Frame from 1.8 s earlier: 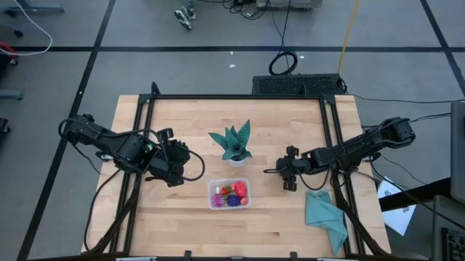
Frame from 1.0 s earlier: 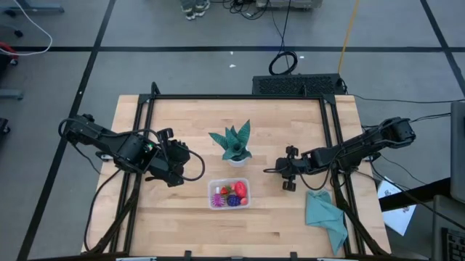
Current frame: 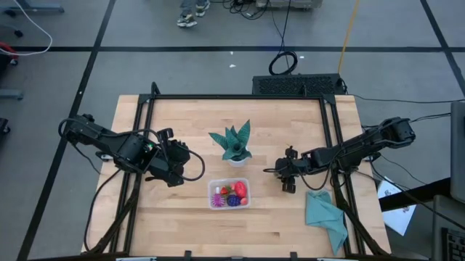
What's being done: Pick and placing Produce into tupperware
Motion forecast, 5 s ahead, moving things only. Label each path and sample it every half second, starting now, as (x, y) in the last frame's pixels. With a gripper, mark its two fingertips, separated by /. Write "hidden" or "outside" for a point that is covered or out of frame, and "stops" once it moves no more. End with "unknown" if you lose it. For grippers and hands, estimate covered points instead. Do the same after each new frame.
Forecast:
red toy strawberry: hidden (277, 172) (277, 172) (277, 172) (277, 172) (277, 172) (274, 174) (267, 178) (253, 192) (238, 198) (234, 196)
robot's right gripper: (277, 178)/(278, 170) (276, 174)/(278, 166) (274, 176)/(275, 167) (275, 176)/(276, 167) (276, 175)/(277, 168) (276, 174)/(277, 169) (275, 172)/(276, 168) (265, 179)/(264, 175) (257, 195)/(255, 190) (237, 205)/(235, 200) (235, 199)/(234, 194)

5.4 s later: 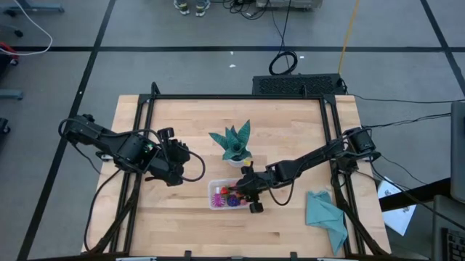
red toy strawberry: (236, 195) (235, 194) (226, 191) (217, 188) stops
robot's left gripper: (184, 149)/(186, 160) (184, 149)/(186, 160) (184, 149)/(186, 160) (184, 147)/(185, 158) (175, 143)/(177, 153) (161, 142)/(165, 151) (168, 144)/(173, 153) (170, 146)/(174, 155) (174, 147)/(177, 156) (181, 146)/(183, 155) (180, 142)/(181, 151)
robot's right gripper: (238, 198)/(237, 193) (240, 199)/(239, 194) (239, 201)/(238, 193) (240, 206)/(237, 197) (259, 199)/(259, 189) (279, 180)/(281, 171) (287, 170)/(289, 162) (291, 167)/(292, 159) (293, 152)/(295, 144) (293, 146)/(296, 138) (294, 144)/(296, 136)

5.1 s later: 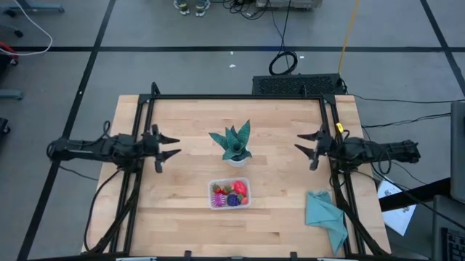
robot's right gripper: (294, 144)/(297, 136) (291, 148)/(293, 140) (287, 152)/(288, 145) stops

